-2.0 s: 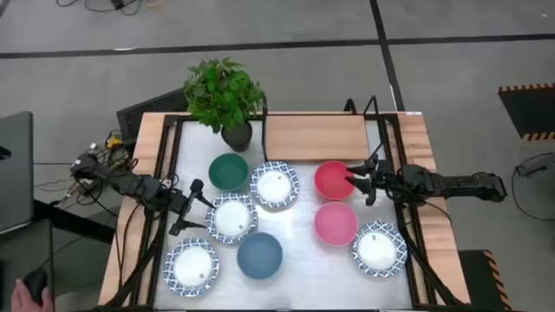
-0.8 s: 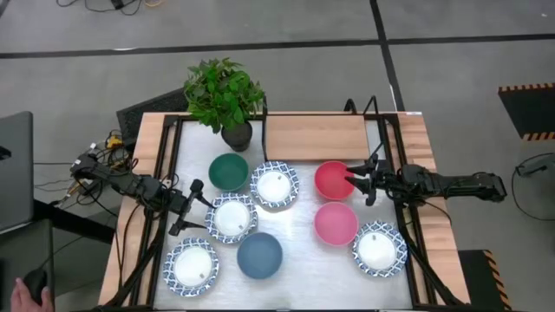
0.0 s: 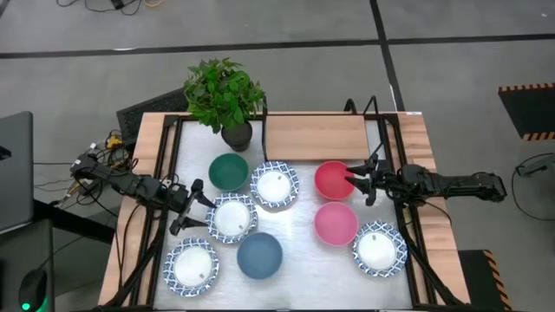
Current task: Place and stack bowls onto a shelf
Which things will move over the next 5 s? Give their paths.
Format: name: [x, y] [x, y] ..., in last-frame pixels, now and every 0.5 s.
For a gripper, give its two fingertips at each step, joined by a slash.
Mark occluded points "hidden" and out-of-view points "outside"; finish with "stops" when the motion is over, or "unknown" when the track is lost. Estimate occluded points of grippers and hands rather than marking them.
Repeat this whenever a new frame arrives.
robot's left gripper: [216, 209]/[208, 225] [217, 204]/[211, 221] [217, 188]/[213, 203] [213, 170]/[215, 182] [213, 173]/[212, 186] [201, 164]/[198, 178] [206, 161]/[208, 176] [210, 165]/[214, 180] stops
robot's right gripper: [345, 177]/[346, 169] [345, 177]/[346, 169] [345, 177]/[346, 169] [346, 173]/[347, 167] [356, 163]/[355, 156] [364, 146]/[365, 138] [339, 161]/[344, 154] [326, 181]/[331, 173] [322, 192]/[326, 184] [331, 194]/[336, 186] [364, 195]/[372, 190]

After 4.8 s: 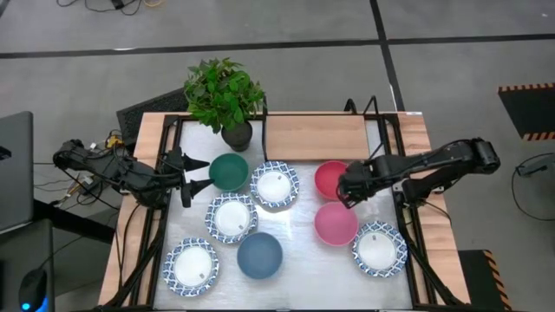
red bowl: [335, 180] [335, 180] [335, 180] [333, 181] [333, 182] [332, 182] [330, 175] [339, 154] [348, 133] [350, 126] [351, 126]
robot's right gripper: [357, 194]/[365, 189] [339, 195]/[345, 188] [321, 190]/[327, 183] [319, 193]/[324, 185] [312, 190]/[318, 183] [315, 196]/[320, 189] [319, 188]/[319, 188] [330, 159]/[330, 159] [336, 145]/[336, 145] stops

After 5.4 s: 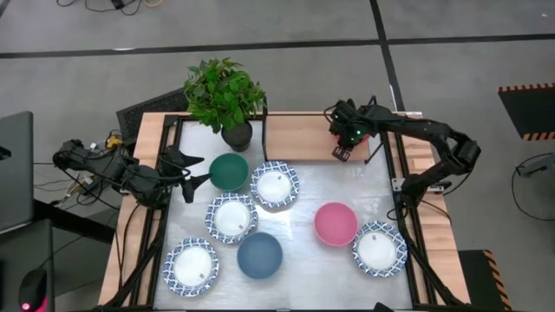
pink bowl: [336, 224] [336, 224] [336, 224] [336, 224] [335, 223] [333, 210] [341, 134] [345, 118] [347, 120] [350, 123] [351, 124]
robot's right gripper: [341, 147]/[342, 145] [339, 138]/[344, 129] [332, 178]/[335, 166] [335, 209]/[339, 197] [338, 205]/[339, 200] [337, 192]/[337, 192] [353, 115]/[353, 115] [360, 110]/[360, 110] [362, 111]/[363, 111] [361, 113]/[365, 111] [356, 101]/[364, 97]

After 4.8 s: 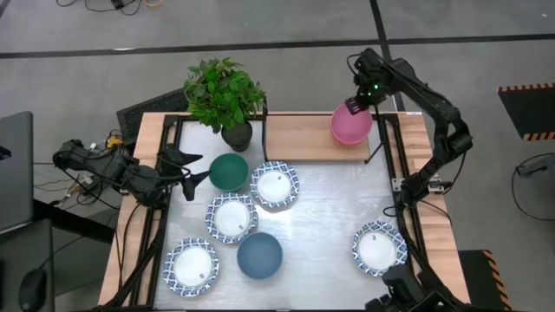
green bowl: [229, 172] [229, 172] [229, 172] [229, 172] [229, 172] [229, 172] [229, 172] [229, 172] [233, 168] [238, 163] [243, 180]
robot's right gripper: [359, 108]/[367, 104] [358, 102]/[358, 102] [353, 107]/[353, 107] [334, 119]/[335, 118] [280, 172]/[280, 170] [240, 187]/[239, 180] [237, 193]/[235, 182] [240, 190]/[237, 179] [241, 188]/[240, 182] [238, 183]/[238, 183] [252, 202]/[252, 202]

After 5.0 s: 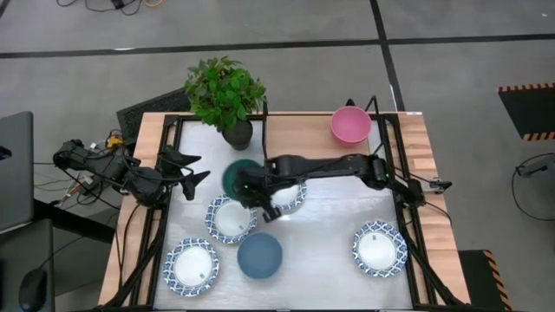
green bowl: [243, 180] [300, 142] [338, 122] [350, 118] stops
blue bowl: [259, 256] [259, 256] [259, 256] [259, 256] [259, 256] [259, 256] [259, 256] [259, 256] [259, 256] [262, 256] [272, 255]
robot's right gripper: [252, 202]/[252, 202] [299, 163]/[299, 163] [337, 132]/[338, 132] [334, 128]/[334, 127] [334, 131]/[335, 129] [329, 129]/[335, 123] [302, 157]/[305, 148] [272, 221]/[273, 210] [267, 240]/[268, 230] [270, 240]/[270, 235] [274, 235]/[275, 235]

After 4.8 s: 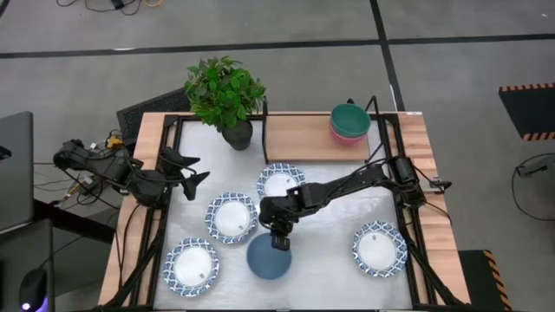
blue bowl: [269, 256] [277, 253] [302, 183] [319, 159] [337, 135] [351, 116] [348, 116] stops
robot's right gripper: [271, 236]/[271, 236] [278, 230]/[278, 230] [311, 163]/[311, 162] [345, 107]/[345, 107] [366, 103]/[367, 103] [365, 106]/[368, 106] [364, 99]/[367, 99] [363, 103]/[364, 102] [361, 107]/[362, 107] [348, 165]/[350, 162] [366, 211]/[367, 197]

